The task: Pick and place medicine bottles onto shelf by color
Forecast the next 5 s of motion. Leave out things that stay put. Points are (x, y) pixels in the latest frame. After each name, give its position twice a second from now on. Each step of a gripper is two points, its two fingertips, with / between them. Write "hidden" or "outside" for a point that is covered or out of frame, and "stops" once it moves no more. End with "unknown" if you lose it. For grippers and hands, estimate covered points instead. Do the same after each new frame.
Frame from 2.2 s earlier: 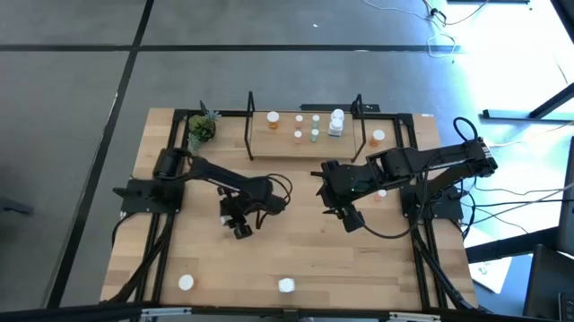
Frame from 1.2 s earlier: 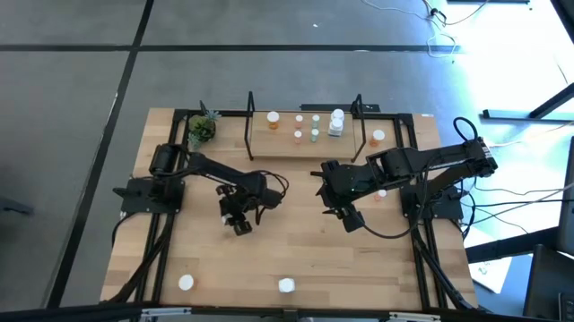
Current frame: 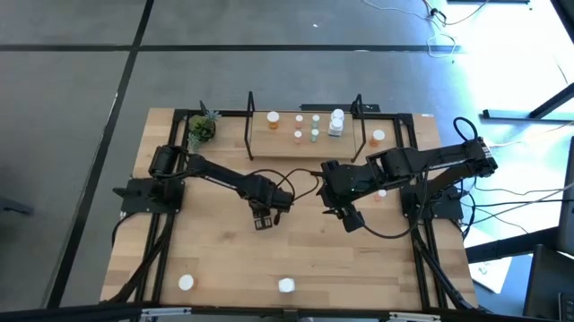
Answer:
robot's left gripper: (260, 203)/(261, 210) (261, 203)/(262, 210) (263, 203)/(264, 210) (263, 201)/(264, 211) (255, 195)/(257, 206) (239, 206)/(244, 218) (222, 225)/(228, 236) (211, 226)/(219, 236) stops
robot's right gripper: (324, 213)/(317, 197) (324, 213)/(317, 197) (324, 213)/(317, 197) (324, 213)/(317, 197) (324, 213)/(317, 197) (323, 213)/(317, 197) (319, 214)/(313, 197) (308, 214)/(302, 196) (293, 213)/(289, 196) (266, 212)/(264, 197) (259, 213)/(257, 200)

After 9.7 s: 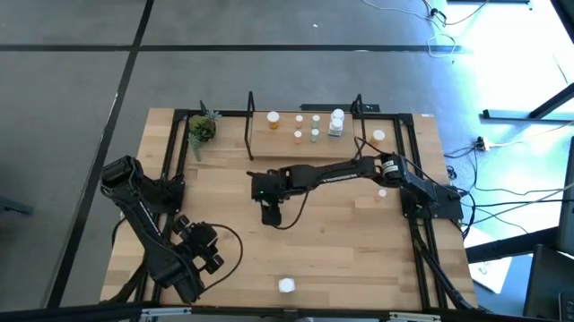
robot's right gripper: (263, 211)/(264, 197) (257, 208)/(258, 194) (262, 213)/(261, 200) (262, 211)/(262, 198) (261, 212)/(262, 199) (262, 213)/(263, 200) (262, 213)/(263, 201) (261, 210)/(262, 204) (259, 210)/(259, 203) (253, 210)/(252, 202) (264, 196)/(266, 187)

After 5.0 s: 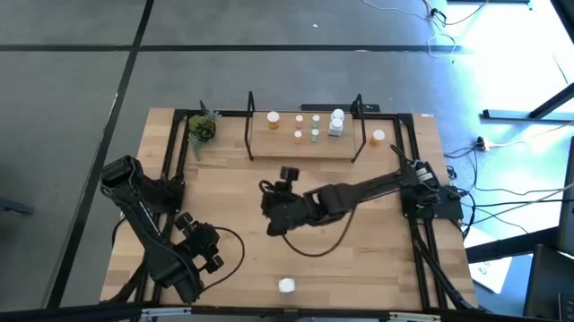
green medicine bottle with white cap: hidden (291, 186) (311, 180) (319, 172) (322, 161) (319, 157) (314, 156) (311, 157) (311, 157) (312, 157) (311, 171)
robot's left gripper: (211, 225)/(219, 235) (220, 211)/(228, 221) (221, 203)/(229, 213) (226, 195)/(234, 204) (230, 180)/(239, 187) (232, 168)/(242, 176) stops
robot's right gripper: (264, 196)/(266, 187) (287, 183)/(292, 175) (304, 177)/(311, 173) (313, 168)/(321, 165) (319, 153)/(327, 152) (318, 147)/(325, 146) (313, 147)/(320, 146) (306, 153)/(313, 152) (308, 148)/(315, 147) (308, 151)/(315, 150) (305, 165)/(312, 163)

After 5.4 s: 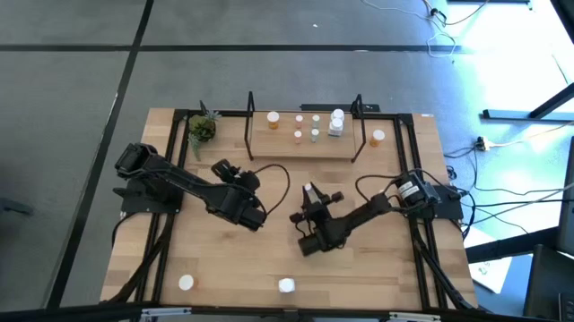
green medicine bottle with white cap: (309, 191) (310, 197) (310, 201) (308, 207) (306, 208) (305, 208) (305, 209) stops
robot's left gripper: (240, 168)/(247, 177) (246, 171)/(251, 181) (248, 171)/(253, 181) (250, 172)/(256, 182) (252, 173)/(257, 183) stops
robot's right gripper: (304, 185)/(311, 181) (305, 192)/(312, 188) (305, 195)/(312, 192) (301, 202)/(308, 199) (301, 204)/(307, 201) (300, 203)/(307, 199) (299, 204)/(306, 201) stops

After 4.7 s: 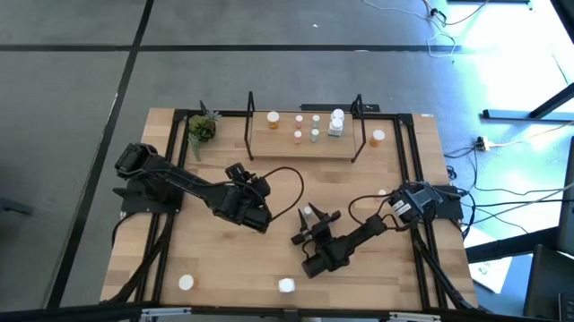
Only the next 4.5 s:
robot's left gripper: (255, 175)/(261, 185) (255, 175)/(261, 185) (255, 175)/(261, 185) (256, 175)/(262, 185) (256, 175)/(262, 185) (257, 176)/(263, 186) (251, 185)/(256, 195) (246, 208)/(248, 221) (248, 203)/(249, 216) (249, 200)/(250, 213)
robot's right gripper: (299, 208)/(309, 202) (298, 209)/(308, 203) (297, 214)/(307, 207) (307, 223)/(316, 216) (304, 227)/(310, 219) (309, 237)/(312, 227) (310, 233)/(313, 223) (310, 233)/(312, 222) (310, 232)/(312, 221) (307, 223)/(307, 212)

